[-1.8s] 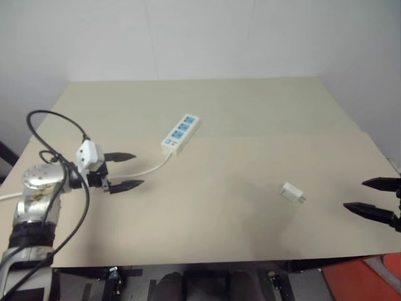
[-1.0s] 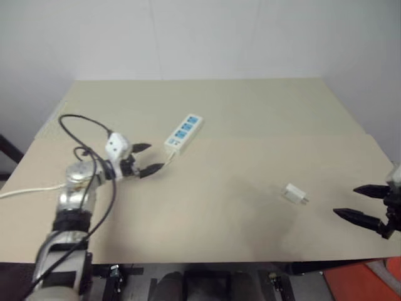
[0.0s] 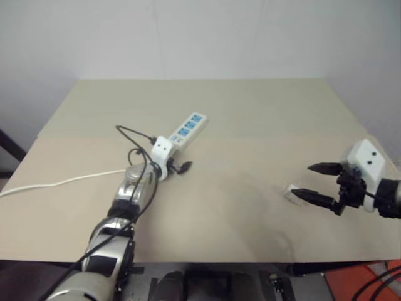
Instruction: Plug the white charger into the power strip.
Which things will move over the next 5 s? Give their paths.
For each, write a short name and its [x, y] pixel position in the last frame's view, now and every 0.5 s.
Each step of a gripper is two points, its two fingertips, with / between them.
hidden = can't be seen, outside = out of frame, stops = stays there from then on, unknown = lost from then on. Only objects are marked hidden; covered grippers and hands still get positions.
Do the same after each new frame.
white power strip with blue sockets: [188, 132] [187, 133] [182, 141] [176, 150] [173, 166] [174, 167] [174, 167] [175, 167] [176, 167] [176, 166] [188, 173]
left gripper: [173, 149]/[192, 162] [174, 151]/[189, 160] [166, 159]/[175, 164] [156, 169]/[160, 171] [149, 182]/[154, 191] [141, 167]/[150, 187] [145, 164]/[156, 185] [151, 166]/[163, 186] [153, 164]/[166, 183] [154, 164]/[166, 181] [167, 170]/[175, 187]
right gripper: [307, 168]/[291, 191] [299, 169]/[283, 191] [295, 171]/[279, 193] [292, 173]/[277, 196] [286, 170]/[273, 192] [287, 173]/[273, 195] [287, 172]/[273, 193] [288, 171]/[274, 194] [290, 173]/[276, 195] [291, 173]/[276, 196] [293, 168]/[278, 191]

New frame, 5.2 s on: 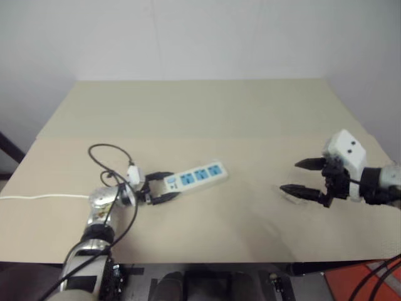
white power strip with blue sockets: [196, 179] [211, 189] [212, 190] [212, 190] [212, 189] [215, 192] [219, 196] [222, 199] stops
white charger: [296, 195] [297, 196] [298, 195] [300, 194] [302, 194] [274, 187] [237, 182] [207, 180] [203, 187] [211, 184] [214, 187]
left gripper: [175, 174]/[181, 193] [189, 179]/[190, 201] [189, 180]/[191, 202] [190, 180]/[192, 202] [190, 181]/[192, 203] [193, 183]/[194, 205] [197, 185]/[197, 208] [200, 187]/[200, 210] stops
right gripper: [294, 165]/[279, 187] [297, 172]/[281, 191] [298, 177]/[284, 192] [299, 180]/[287, 192] [300, 184]/[289, 193] [272, 177]/[263, 187] [235, 171]/[229, 182] [206, 169]/[201, 179] [202, 176]/[198, 186] [210, 174]/[206, 183] [213, 177]/[209, 187]

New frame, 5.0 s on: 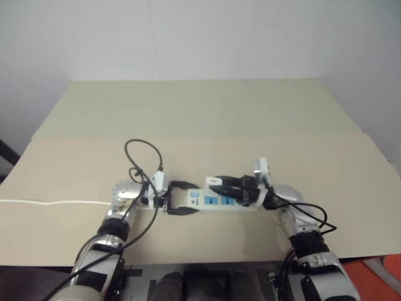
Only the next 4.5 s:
left gripper: [200, 187]/[200, 210] [201, 188]/[201, 211] [199, 187]/[199, 209] [199, 187]/[199, 209] [196, 187]/[198, 209] [197, 187]/[198, 209] [198, 187]/[199, 210] [195, 186]/[195, 210] [177, 179]/[176, 207] [156, 177]/[154, 206]
right gripper: [213, 177]/[209, 187] [214, 179]/[211, 190] [211, 179]/[207, 189] [210, 179]/[206, 189] [206, 178]/[203, 189] [208, 179]/[204, 191] [212, 178]/[209, 195] [224, 177]/[222, 202] [252, 181]/[248, 205] [279, 181]/[273, 205]

